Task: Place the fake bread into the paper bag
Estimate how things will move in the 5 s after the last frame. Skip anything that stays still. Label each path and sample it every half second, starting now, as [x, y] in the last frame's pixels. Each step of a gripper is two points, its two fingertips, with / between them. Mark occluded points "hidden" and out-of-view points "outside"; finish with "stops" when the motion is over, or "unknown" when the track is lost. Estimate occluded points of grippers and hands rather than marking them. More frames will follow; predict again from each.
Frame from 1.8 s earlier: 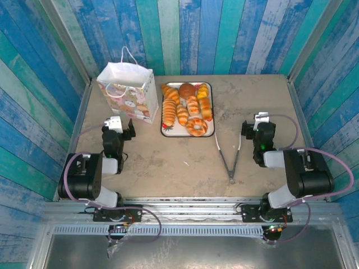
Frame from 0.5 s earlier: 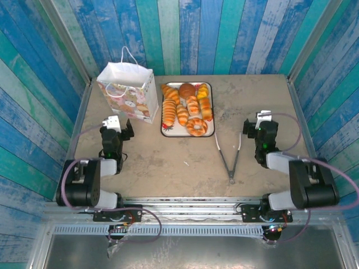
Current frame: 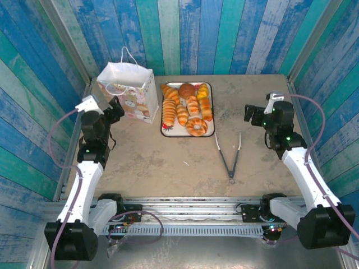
paper gift bag: [130, 93] [130, 93] [130, 93] [130, 93] [130, 93] [130, 91] [130, 88] [128, 90] [123, 96] [119, 103] [127, 111]
robot's left gripper: [99, 106]/[116, 97] [131, 111]/[147, 100] [131, 95]/[142, 75] [124, 95]/[134, 75] [127, 96]/[135, 78] [124, 95]/[132, 79] [128, 90]/[132, 82] [124, 92]/[124, 91] [99, 94]/[99, 94] [105, 111]/[106, 111] [125, 122]/[125, 122]
robot's right gripper: [247, 106]/[267, 109] [238, 129]/[256, 132] [242, 131]/[262, 134] [244, 133]/[264, 136] [244, 133]/[264, 136] [244, 133]/[264, 136] [243, 133]/[263, 136] [243, 133]/[263, 136] [243, 133]/[262, 136] [245, 129]/[266, 131] [244, 132]/[265, 133]

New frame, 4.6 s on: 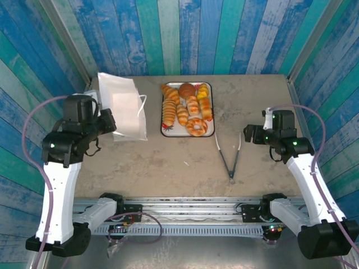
paper gift bag: [122, 108] [128, 112] [134, 117] [141, 122] stops
robot's left gripper: [109, 115]/[110, 115] [127, 122]/[128, 122] [129, 120]/[130, 120] [116, 112]/[134, 109] [107, 93]/[128, 87] [100, 92]/[118, 86] [88, 102]/[107, 94] stops
robot's right gripper: [245, 130]/[266, 131] [244, 132]/[265, 133] [243, 132]/[264, 134] [244, 132]/[264, 134] [242, 133]/[262, 134] [226, 152]/[247, 153] [221, 161]/[241, 162] [219, 163]/[240, 164] [220, 162]/[238, 163] [223, 163]/[237, 164] [227, 163]/[237, 163]

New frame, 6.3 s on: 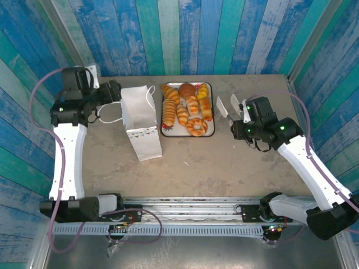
kitchen tongs: [237, 119] [233, 121] [229, 123] [226, 124] [220, 122] [215, 119] [215, 117] [220, 113] [226, 108] [228, 102] [209, 95]
orange bread slice: [205, 109] [205, 109] [205, 109] [205, 109] [206, 109] [206, 108] [207, 105] [212, 95] [216, 84] [216, 72] [190, 59]
robot's left gripper: [98, 91]/[120, 86] [107, 94]/[126, 91] [115, 96]/[126, 94] [120, 95]/[125, 95] [123, 97]/[126, 97] [123, 97]/[126, 97] [124, 97]/[127, 96] [124, 97]/[127, 96] [123, 96]/[128, 95] [109, 87]/[125, 84] [94, 93]/[113, 89]
robot's right gripper: [232, 129]/[243, 128] [228, 131]/[238, 130] [225, 133]/[235, 132] [221, 134]/[231, 133] [215, 131]/[226, 130] [211, 130]/[222, 129] [213, 129]/[220, 129] [214, 126]/[220, 126] [219, 120]/[225, 120] [229, 112]/[235, 111] [209, 105]/[215, 103]

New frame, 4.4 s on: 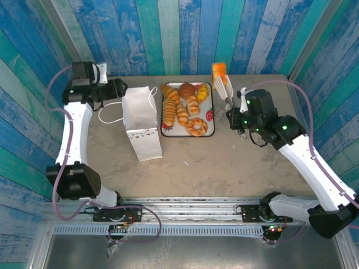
kitchen tongs: [231, 104] [218, 94] [174, 100] [159, 119] [156, 126] [160, 124] [159, 126] [160, 125] [159, 120] [169, 102] [205, 102]
orange bread slice: [219, 76] [201, 58] [145, 64] [132, 87] [132, 99] [142, 102] [141, 105] [142, 119] hidden hidden hidden
robot's left gripper: [112, 90]/[127, 87] [94, 87]/[113, 83] [113, 117]/[128, 113] [120, 114]/[129, 111] [121, 118]/[128, 116] [121, 119]/[127, 117] [121, 119]/[127, 117] [120, 119]/[126, 117] [118, 117]/[126, 114] [104, 103]/[117, 99] [85, 108]/[109, 104]
robot's right gripper: [227, 114]/[233, 113] [216, 106]/[222, 105] [174, 113]/[180, 109] [160, 130]/[165, 127] [156, 137]/[161, 134] [163, 135]/[168, 133] [162, 136]/[167, 134] [160, 137]/[169, 133] [158, 135]/[166, 130] [165, 112]/[174, 107] [204, 107]/[214, 106]

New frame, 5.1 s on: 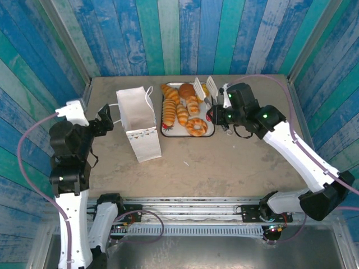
kitchen tongs: [213, 103] [211, 109] [208, 113] [204, 114] [205, 116] [205, 117] [210, 108] [210, 96] [192, 93] [179, 107] [165, 121]
twisted bread roll: [192, 105] [192, 105] [192, 105] [192, 105] [193, 105] [193, 106] [197, 92] [193, 71] [169, 61] [154, 80] [140, 99]
robot's left gripper: [84, 109]/[107, 105] [83, 114]/[106, 109] [83, 113]/[106, 109] [82, 113]/[106, 108] [83, 113]/[106, 108] [84, 113]/[107, 108] [82, 104]/[107, 99] [98, 105]/[119, 102] [99, 94]/[118, 92] [110, 92]/[121, 89] [116, 92]/[123, 90]
robot's right gripper: [208, 113]/[218, 112] [208, 119]/[217, 119] [202, 119]/[211, 120] [200, 121]/[209, 122] [201, 124]/[208, 124] [204, 125]/[208, 125] [208, 117]/[212, 117] [209, 102]/[213, 102] [188, 107]/[192, 105] [164, 126]/[168, 125] [155, 137]/[159, 136]

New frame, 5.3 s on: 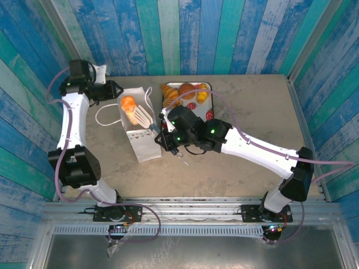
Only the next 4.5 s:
kitchen tongs: [156, 129] [157, 129] [158, 129] [158, 129] [157, 124] [159, 104] [203, 93] [215, 104] [212, 99] [210, 97]
robot's left gripper: [117, 92]/[123, 90] [116, 92]/[122, 90] [116, 92]/[122, 90] [116, 92]/[122, 90] [114, 90]/[125, 87] [101, 80]/[119, 76] [94, 89]/[113, 85] [90, 101]/[108, 94] [85, 104]/[104, 95] [85, 105]/[104, 96]
robot's right gripper: [156, 140]/[160, 139] [159, 142]/[164, 140] [158, 143]/[165, 139] [157, 142]/[166, 138] [156, 139]/[164, 135] [157, 120]/[165, 115] [197, 105]/[206, 103] [212, 114]/[220, 114] [208, 107]/[216, 107] [206, 105]/[216, 105]

